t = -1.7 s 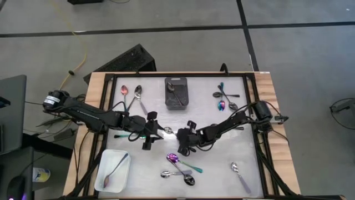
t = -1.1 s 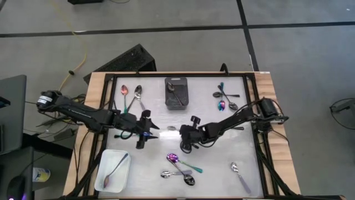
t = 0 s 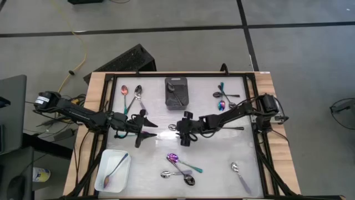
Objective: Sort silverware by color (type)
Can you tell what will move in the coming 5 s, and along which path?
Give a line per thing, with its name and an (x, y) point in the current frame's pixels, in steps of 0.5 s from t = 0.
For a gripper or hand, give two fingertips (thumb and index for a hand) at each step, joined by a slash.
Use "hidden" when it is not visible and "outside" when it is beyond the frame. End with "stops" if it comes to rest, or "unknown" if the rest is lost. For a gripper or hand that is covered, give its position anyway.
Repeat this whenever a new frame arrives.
silver spoon with pale handle: (183, 129) (183, 129) (183, 128) (183, 128) (183, 128) (212, 152) (239, 170) (238, 172) (237, 174) (237, 178) (237, 179)
robot's right gripper: (176, 133)/(177, 125) (176, 132)/(177, 123) (176, 134)/(177, 126) (177, 132)/(177, 131) (176, 129)/(176, 129) (204, 155)/(204, 155) (233, 164)/(233, 163) (231, 168)/(231, 168) (233, 168)/(233, 168) (236, 168)/(237, 167) (238, 164)/(242, 162)

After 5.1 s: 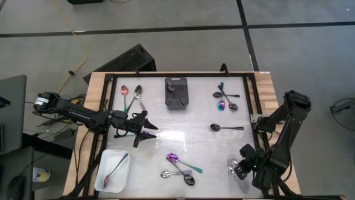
black spoon: (227, 128) (227, 128) (227, 128) (227, 128) (227, 128) (227, 128) (223, 126) (212, 121) (201, 117) (184, 100) (176, 94)
robot's right gripper: (238, 163)/(242, 160) (232, 156)/(235, 151) (226, 152)/(227, 145) (223, 144)/(221, 137) (222, 135)/(222, 129) (222, 131)/(223, 125) (224, 132)/(224, 127) (218, 131)/(218, 130) (199, 122)/(199, 121) (182, 100)/(182, 99) (171, 84)/(171, 84)

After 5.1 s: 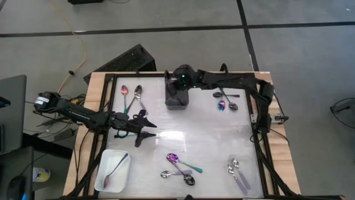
robot's left gripper: (157, 127)/(157, 135) (157, 129)/(156, 137) (157, 129)/(156, 136) (157, 129)/(156, 137) (157, 130)/(156, 137) (160, 126)/(158, 135) (159, 129)/(157, 136) (149, 138)/(149, 144) (135, 131)/(136, 137) stops
robot's right gripper: (170, 85)/(170, 84) (175, 87)/(175, 87) (175, 89)/(176, 89) (175, 89)/(177, 88) (181, 84)/(183, 83) (211, 103)/(213, 101) (208, 124)/(209, 123) (201, 128)/(202, 126) (201, 126)/(202, 125) (199, 123)/(200, 121) (198, 123)/(199, 121)

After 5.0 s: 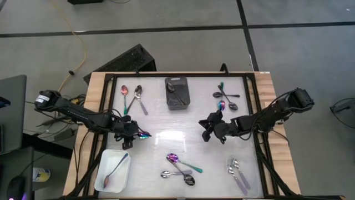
large iridescent spoon: (132, 136) (136, 135) (141, 133) (138, 139) (122, 156) (107, 174) (110, 173) stops
robot's left gripper: (136, 134)/(136, 139) (139, 135)/(139, 136) (147, 134)/(147, 134) (147, 139)/(147, 139) (128, 163)/(128, 163) (106, 181)/(106, 181) (110, 177)/(109, 177) (111, 173)/(111, 173) (108, 173)/(108, 173) (105, 174)/(105, 174) (108, 176)/(108, 176)

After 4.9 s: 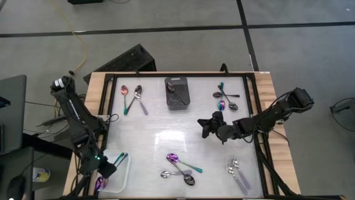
robot's left gripper: (108, 176)/(108, 175) (112, 175)/(112, 175) (111, 173)/(111, 173) (110, 174)/(109, 173) (111, 175)/(109, 174) (129, 173)/(127, 173) (161, 147)/(160, 149) (168, 114)/(169, 116) (146, 97)/(148, 97) (131, 93)/(133, 94) (133, 96)/(134, 97)
robot's right gripper: (197, 121)/(198, 120) (197, 121)/(198, 121) (197, 121)/(198, 121) (197, 121)/(198, 120) (197, 121)/(198, 120) (197, 127)/(197, 126) (198, 138)/(198, 136) (199, 142)/(199, 140) (203, 131)/(203, 129) (206, 132)/(206, 130) (206, 132)/(206, 130)

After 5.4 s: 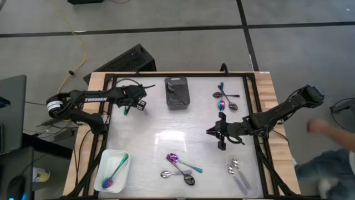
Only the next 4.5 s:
black spoon: (134, 99) (134, 99) (134, 99) (134, 99) (134, 99) (134, 99) (132, 94) (146, 90) (160, 85) (168, 83)
human hand: (309, 131)/(307, 126) (321, 171)/(318, 166) (314, 160)/(311, 154) (308, 148)/(305, 142) (307, 143)/(304, 137) (302, 137)/(293, 128) (300, 122)/(293, 114) (309, 135)/(303, 133) (319, 147)/(312, 152) (325, 154)/(317, 163)
robot's left gripper: (133, 99)/(135, 100) (134, 101)/(138, 103) (132, 97)/(137, 100) (131, 99)/(136, 101) (131, 102)/(135, 104) (134, 103)/(134, 103) (132, 97)/(132, 97) (141, 93)/(141, 93) (163, 89)/(163, 89) (170, 85)/(170, 85)

